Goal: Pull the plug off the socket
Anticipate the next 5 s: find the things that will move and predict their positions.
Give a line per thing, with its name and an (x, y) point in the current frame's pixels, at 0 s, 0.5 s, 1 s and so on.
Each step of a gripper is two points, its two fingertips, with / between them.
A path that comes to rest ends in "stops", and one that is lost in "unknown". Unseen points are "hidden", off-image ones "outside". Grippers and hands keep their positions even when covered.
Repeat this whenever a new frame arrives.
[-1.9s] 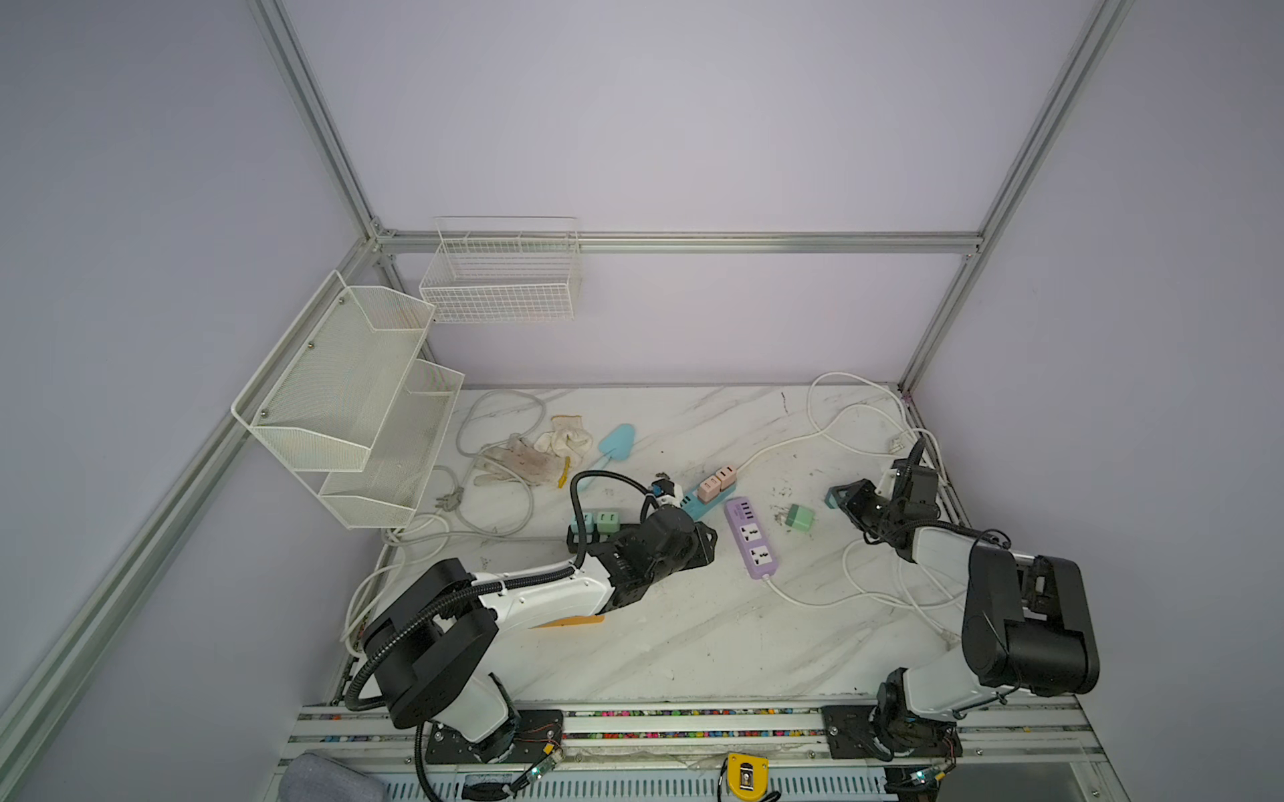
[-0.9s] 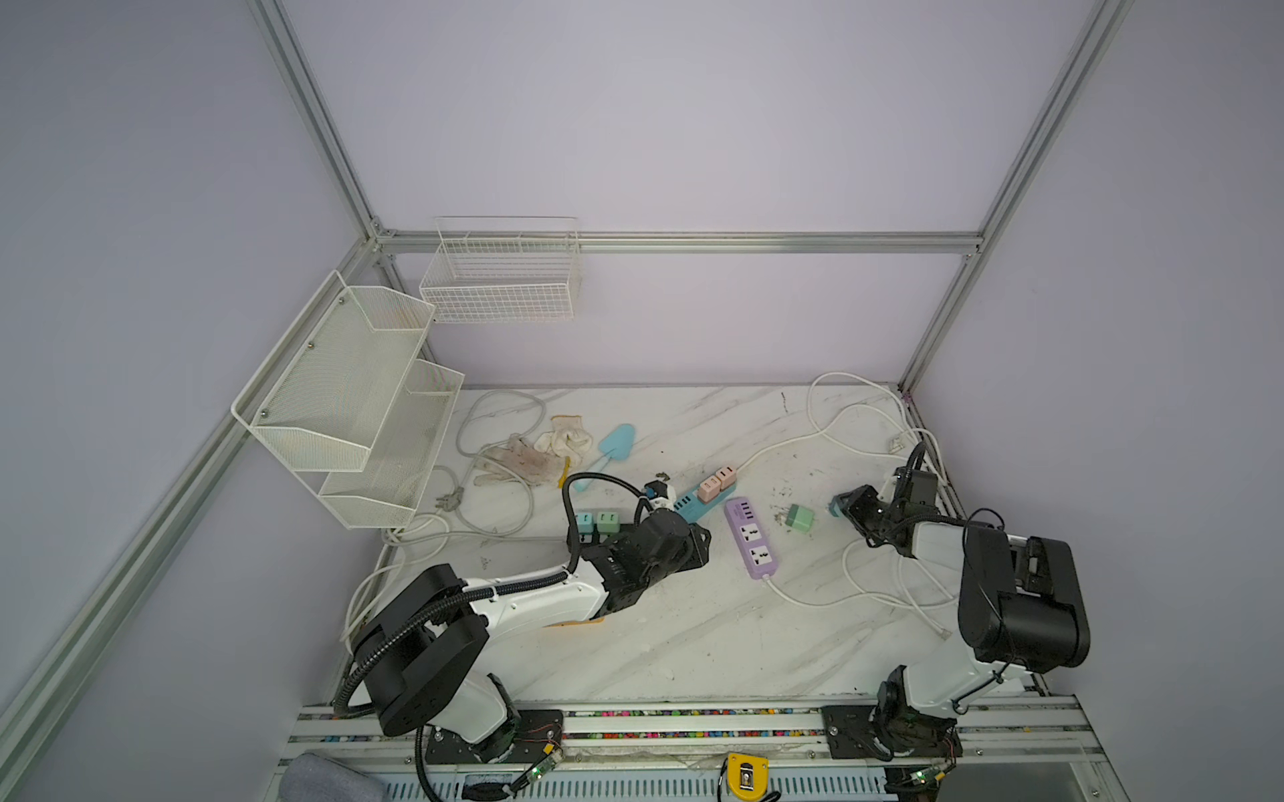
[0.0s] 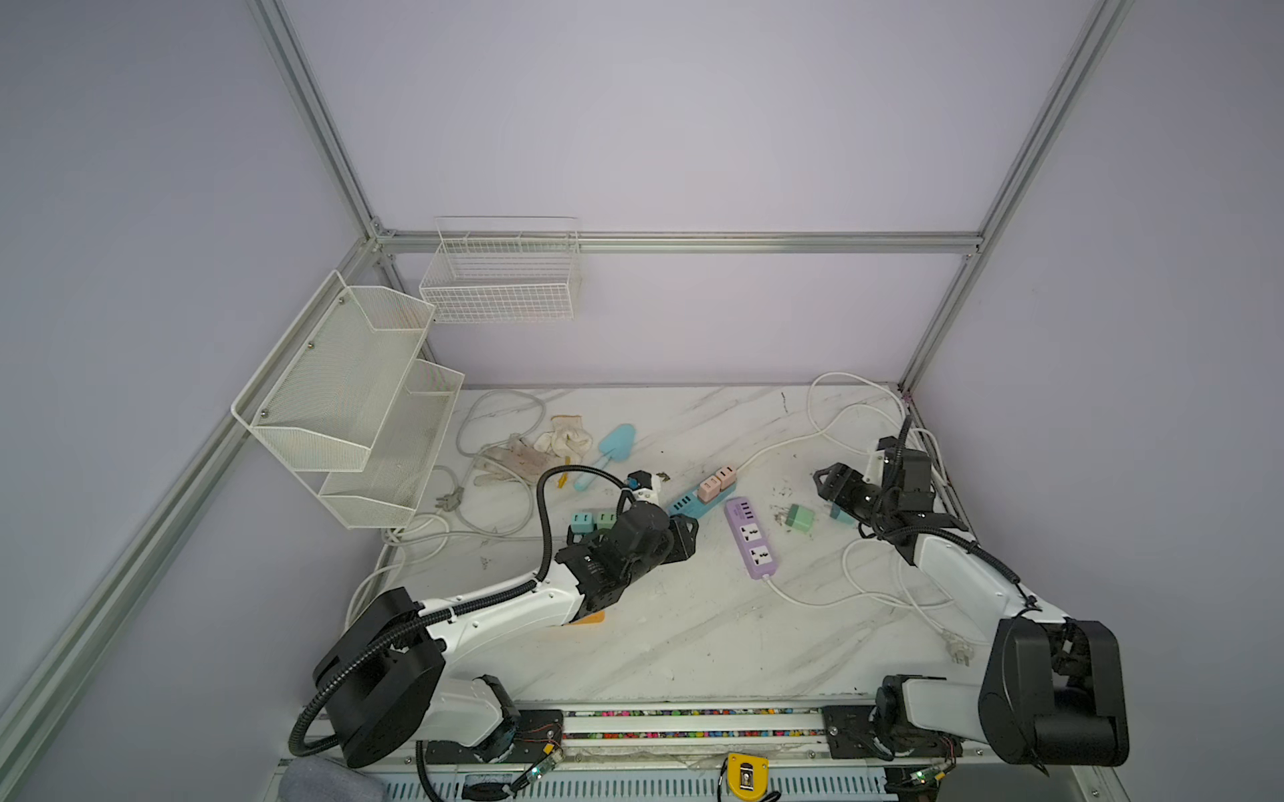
blue power strip: (702, 499) (702, 499) (702, 499) (702, 499) (702, 499) (702, 499) (702, 499) (702, 499) (701, 498) (698, 511) (702, 537)
pink plug adapter: (710, 487) (710, 487) (710, 487) (710, 487) (710, 487) (710, 487) (710, 487) (710, 487) (709, 484) (704, 493) (708, 517)
pink plug adapter: (724, 477) (724, 477) (724, 477) (724, 477) (724, 477) (724, 477) (724, 477) (724, 477) (720, 472) (711, 479) (711, 502)
robot's left gripper: (677, 527)/(697, 523) (661, 531)/(684, 527) (650, 535)/(674, 530) (649, 538)/(674, 534) (659, 516)/(686, 514) (673, 500)/(699, 507) (680, 496)/(707, 513) (675, 498)/(700, 515) (681, 505)/(699, 516) (678, 522)/(699, 529) (691, 562)/(714, 565)
robot's right gripper: (816, 475)/(842, 492) (733, 508)/(764, 516) (697, 548)/(731, 551) (709, 547)/(750, 553) (743, 536)/(785, 548) (747, 510)/(789, 522) (750, 507)/(793, 518) (752, 509)/(796, 518) stops

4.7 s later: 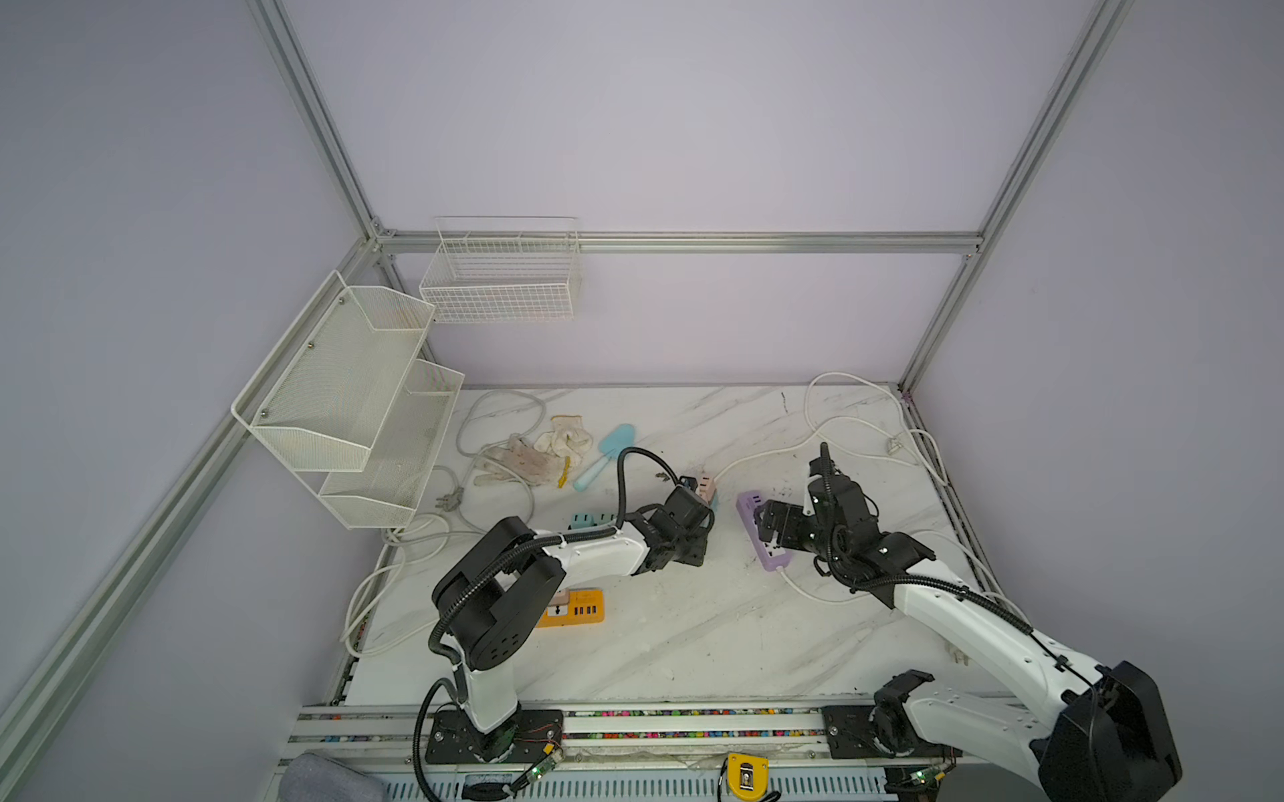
blue power strip: (696, 519) (706, 549) (714, 557) (722, 560) (731, 562) stops
pink plug adapter: (702, 499) (712, 529) (720, 537) (729, 539) (739, 540) (742, 545) (742, 545) (742, 545) (742, 545) hidden hidden
pink plug adapter: (706, 485) (714, 513) (720, 521) (728, 523) (737, 524) (740, 527) (740, 527) (740, 527) (740, 527) hidden hidden
robot's left gripper: (681, 538)/(703, 542) (697, 573)/(720, 574) (703, 591)/(727, 593) (711, 590)/(735, 592) (724, 592)/(760, 597) (725, 575)/(764, 578) (689, 555)/(719, 552) (699, 549)/(723, 545) (707, 556)/(728, 553) stops
robot's right gripper: (756, 512)/(801, 521) (758, 514)/(802, 523) (772, 509)/(818, 522) (780, 509)/(826, 525) (778, 511)/(823, 525) (774, 510)/(820, 522) (743, 535)/(793, 538) (736, 553)/(779, 555) (732, 555)/(766, 555) (729, 556)/(755, 556) (732, 557)/(752, 557)

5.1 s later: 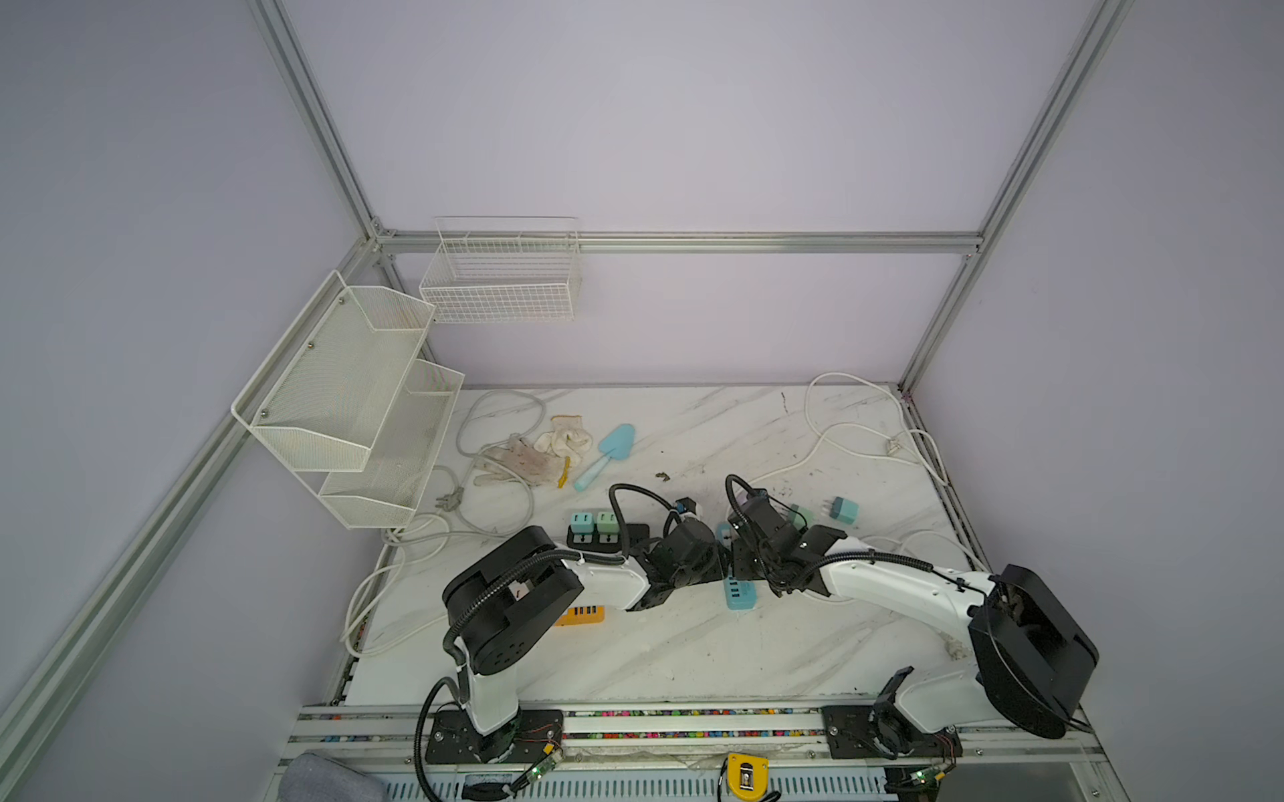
robot's left gripper: (714, 561)/(730, 558) (718, 566)/(733, 563) (719, 568)/(732, 565) (721, 570)/(733, 567) (721, 571)/(733, 567) (721, 571)/(733, 567) (717, 576)/(732, 573) (698, 575)/(717, 573) (686, 569)/(708, 566) stops
robot's right gripper: (733, 558)/(753, 557) (736, 557)/(750, 556) (736, 557)/(751, 556) (739, 558)/(753, 557) (743, 553)/(757, 552) (740, 547)/(755, 547) (759, 548)/(773, 550) (779, 570)/(793, 575) (809, 540)/(821, 548) (807, 551)/(817, 559) (812, 551)/(821, 559)

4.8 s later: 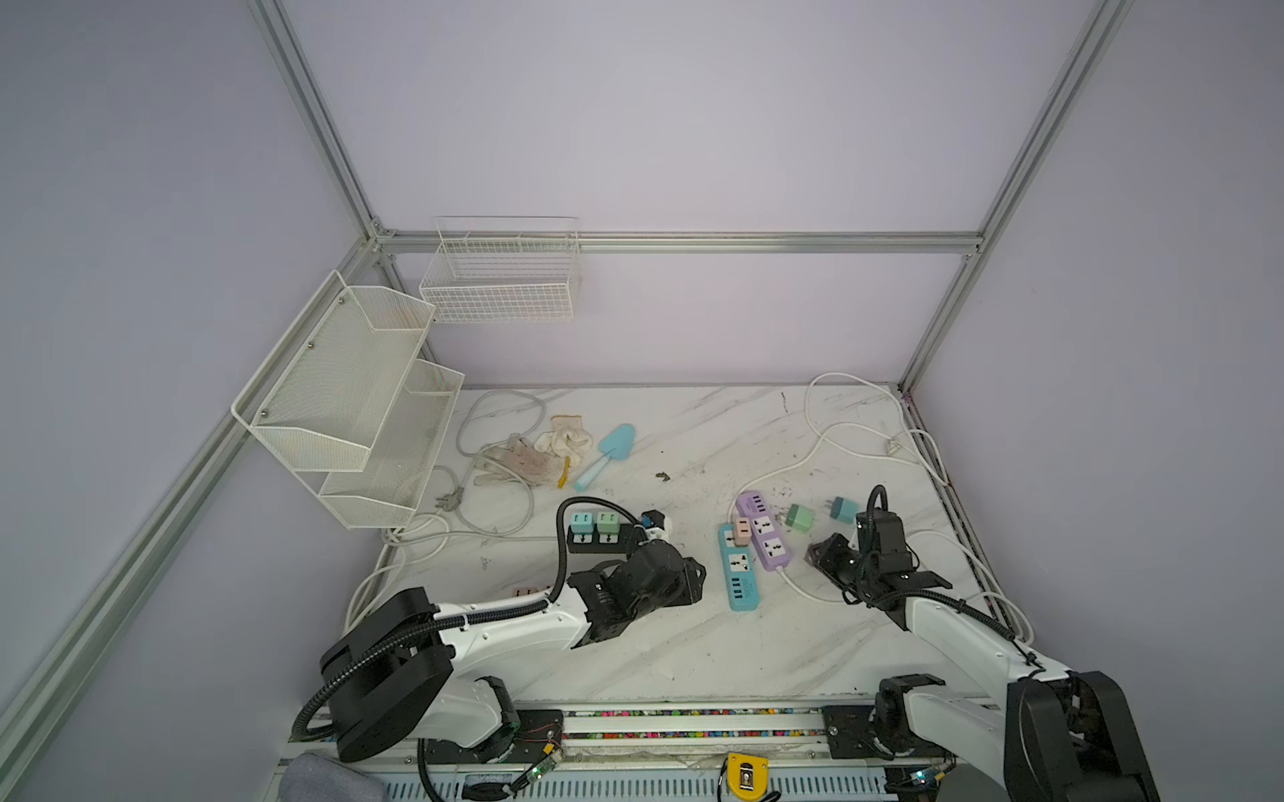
robot's left gripper: (680, 574)/(705, 571) (680, 575)/(706, 572) (680, 567)/(707, 564) (682, 572)/(708, 568) (694, 560)/(720, 554) (715, 557)/(736, 553) stops
robot's right gripper: (811, 550)/(820, 559) (810, 547)/(826, 562) (812, 533)/(836, 554) (791, 515)/(822, 528) (739, 521)/(775, 524) (728, 528)/(759, 528) (728, 532)/(751, 531) stops

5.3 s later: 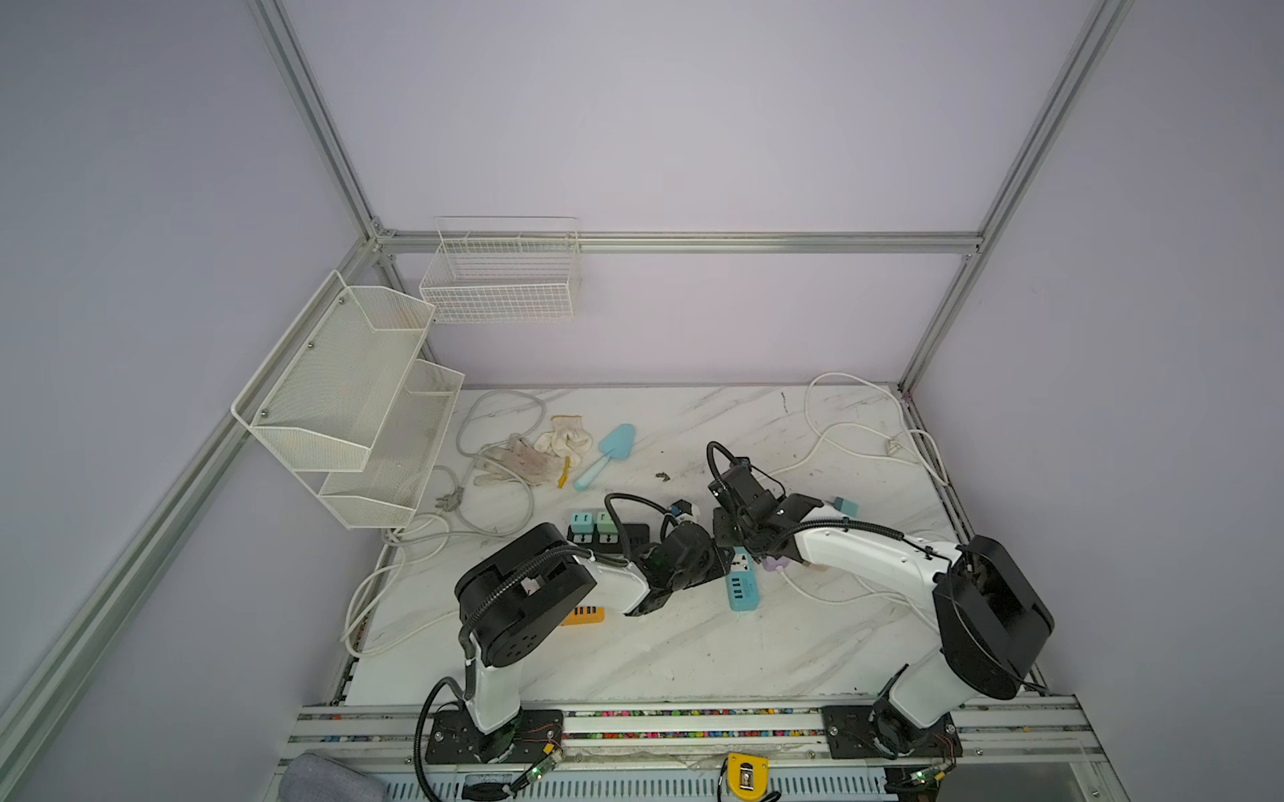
robot's left gripper: (723, 559)/(734, 555) (722, 562)/(734, 558) (714, 544)/(728, 540) (677, 553)/(697, 548) (656, 556)/(681, 549) (650, 561)/(676, 554) (646, 556)/(673, 548) (626, 554)/(660, 544) (589, 559)/(628, 547) (561, 575)/(605, 561) (549, 579)/(595, 563)
robot's right gripper: (721, 524)/(735, 523) (729, 507)/(744, 508) (724, 519)/(736, 521) (718, 504)/(728, 508) (701, 494)/(710, 499) (702, 494)/(712, 499) (703, 497)/(724, 505) (693, 494)/(723, 496) (643, 526)/(675, 511) (626, 552)/(656, 523) (619, 558)/(645, 526)

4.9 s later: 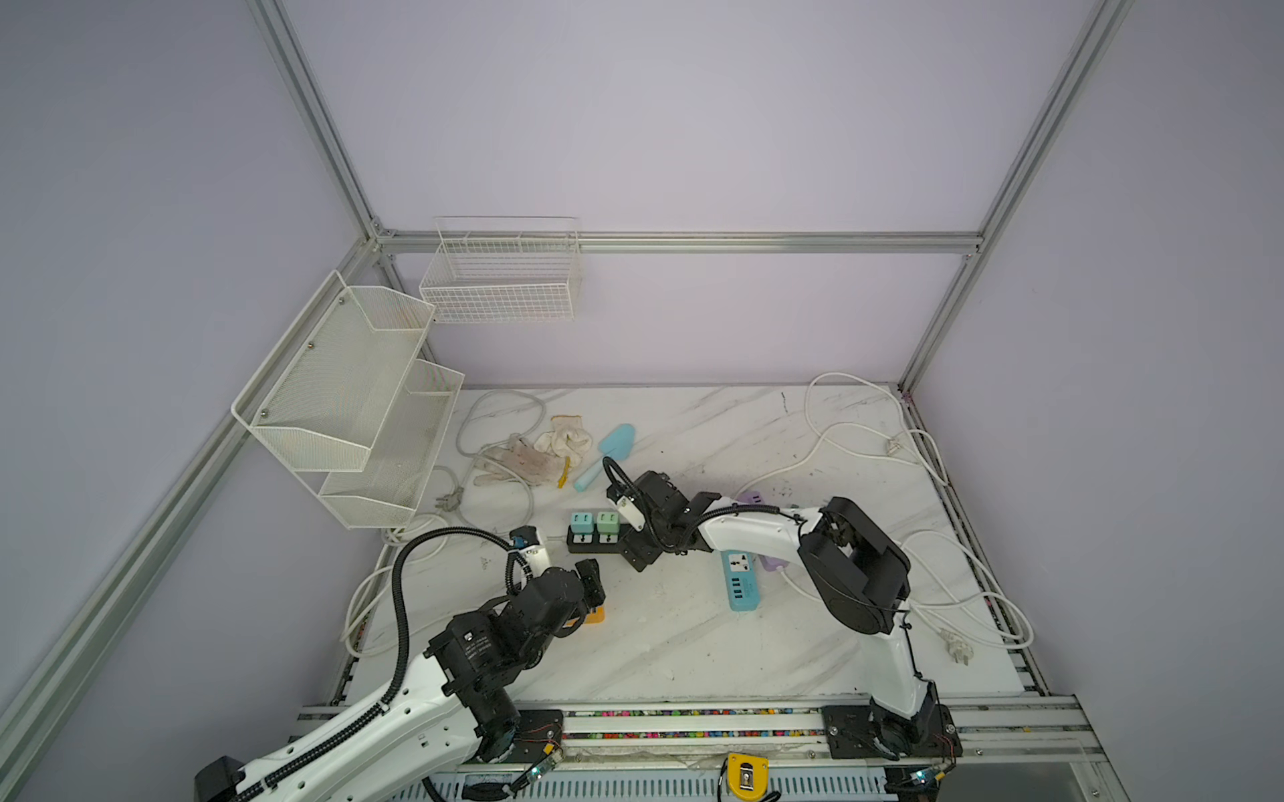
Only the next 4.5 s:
black power strip with plugs: (608, 537) (608, 538) (617, 544) (652, 566) (676, 585) stops
robot's left gripper: (551, 579)/(596, 563) (546, 580)/(593, 563) (545, 583)/(592, 565) (550, 582)/(597, 564) (566, 581)/(613, 565) (573, 579)/(619, 563) (595, 576)/(637, 562) (634, 573)/(662, 561) (648, 579)/(667, 569) (652, 582)/(668, 575)
robot's right gripper: (620, 555)/(647, 524) (617, 558)/(638, 530) (621, 563)/(635, 543) (656, 584)/(674, 567) (674, 607)/(697, 595) (670, 611)/(701, 598) (665, 596)/(702, 580) (668, 580)/(700, 567) (670, 573)/(693, 563) (667, 572)/(684, 565)

